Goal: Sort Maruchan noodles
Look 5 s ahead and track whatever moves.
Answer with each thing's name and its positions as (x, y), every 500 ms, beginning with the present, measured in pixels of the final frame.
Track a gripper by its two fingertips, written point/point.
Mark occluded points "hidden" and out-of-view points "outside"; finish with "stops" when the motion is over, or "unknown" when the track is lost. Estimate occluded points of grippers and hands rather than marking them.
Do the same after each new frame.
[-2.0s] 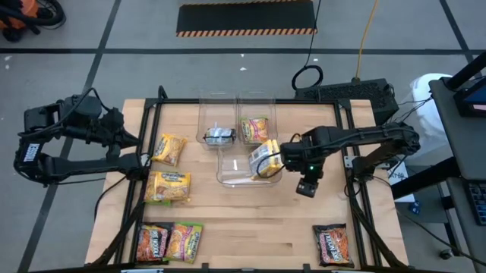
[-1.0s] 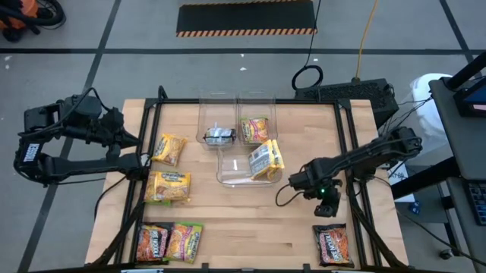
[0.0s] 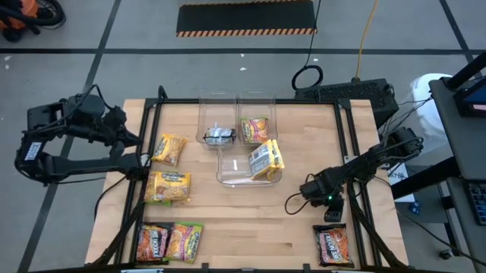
black and orange noodle packet: (333, 245) (333, 245) (333, 245) (332, 246) (332, 247) (331, 248) (317, 236) (300, 222) (283, 207) (268, 185) (259, 164)
robot's right gripper: (339, 222)/(339, 219) (337, 226)/(337, 223) (342, 227)/(343, 225) (340, 236)/(340, 233) (338, 235)/(338, 232) (337, 234)/(337, 234) (322, 236)/(322, 236) (293, 214)/(293, 214) (281, 202)/(281, 202) (273, 186)/(273, 186) (263, 160)/(263, 160)

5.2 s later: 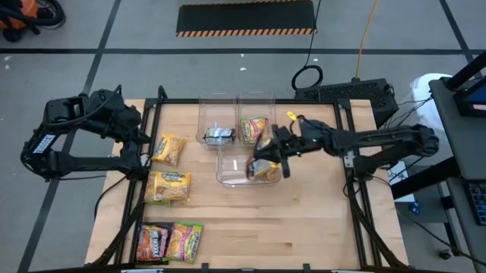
black and orange noodle packet: (255, 155) (229, 142) (219, 122) (210, 115) (209, 113) (212, 111) (216, 111) (216, 117) (217, 122) (218, 126) (217, 127)
robot's right gripper: (253, 155)/(253, 155) (229, 135)/(229, 135) (219, 115)/(219, 115) (214, 99)/(214, 99) (217, 91)/(217, 91) (214, 100)/(214, 100) (218, 99)/(218, 99) (219, 103)/(219, 103) (221, 111)/(221, 111) (217, 119)/(217, 119) (216, 127)/(216, 127)

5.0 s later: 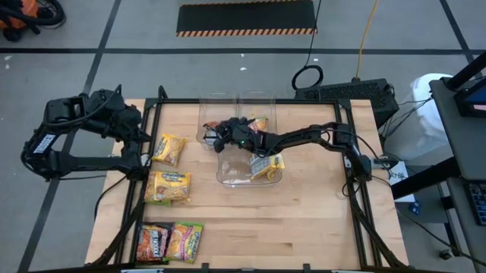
robot's left gripper: (152, 139)/(152, 140) (152, 139)/(152, 140) (152, 139)/(152, 140) (152, 139)/(152, 140) (152, 139)/(152, 140) (152, 139)/(152, 140) (152, 139)/(152, 140) (152, 139)/(152, 140) (152, 139)/(152, 140) (152, 147)/(152, 148) (151, 158)/(151, 159)
robot's right gripper: (216, 127)/(216, 127) (216, 125)/(216, 125) (212, 126)/(212, 126) (212, 127)/(213, 126) (211, 126)/(212, 124) (212, 125)/(213, 124) (213, 128)/(215, 127) (212, 126)/(213, 124) (213, 123)/(214, 121) (223, 153)/(223, 151) (224, 168)/(224, 166)

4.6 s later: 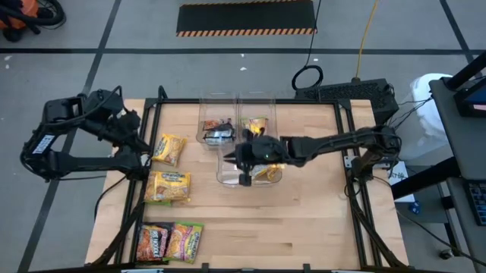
robot's left gripper: (151, 150)/(151, 151) (151, 161)/(151, 162) (160, 180)/(160, 180) (162, 188)/(162, 188) (149, 191)/(151, 194) (152, 179)/(156, 181) (147, 186)/(152, 187) (155, 185)/(160, 186) (151, 188)/(157, 188) (156, 191)/(161, 191) (151, 190)/(156, 190)
robot's right gripper: (223, 160)/(224, 157) (225, 165)/(226, 163) (242, 147)/(242, 144) stops

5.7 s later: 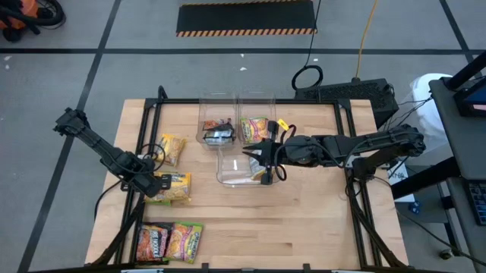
yellow noodle packet: (168, 186) (168, 186) (169, 187) (169, 188) (171, 189) (177, 187) (176, 182) (176, 177) (182, 170) (194, 160) (212, 157)
robot's left gripper: (153, 190)/(158, 190) (155, 190)/(160, 190) (156, 191)/(161, 191) (156, 194)/(160, 194) (158, 194)/(158, 194) (168, 189)/(168, 189) (175, 183)/(175, 183) (179, 179)/(179, 179) (184, 171)/(184, 171) (196, 157)/(196, 157) (216, 155)/(216, 155)
robot's right gripper: (243, 150)/(243, 147) (243, 150)/(243, 147) (243, 150)/(243, 147) (243, 149)/(243, 147) (243, 149)/(243, 147) (244, 148)/(244, 145) (247, 147)/(247, 145) (256, 144)/(256, 142) (266, 137)/(266, 134) (268, 134)/(269, 132) (271, 131)/(272, 128)

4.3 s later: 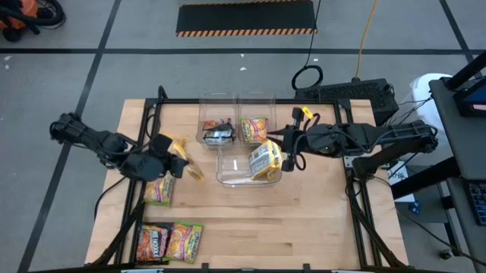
yellow noodle packet: (188, 161) (204, 158) (225, 155) (232, 157) (236, 161) (240, 161) (243, 160) (245, 162) stops
robot's left gripper: (188, 161)/(188, 161) (206, 156)/(206, 156) (225, 154)/(225, 154) (231, 155)/(231, 155) (236, 160)/(236, 160) (241, 154)/(241, 154) (241, 153)/(241, 153) (246, 158)/(246, 158) (247, 158)/(247, 158) (251, 155)/(251, 155) (253, 162)/(253, 162)

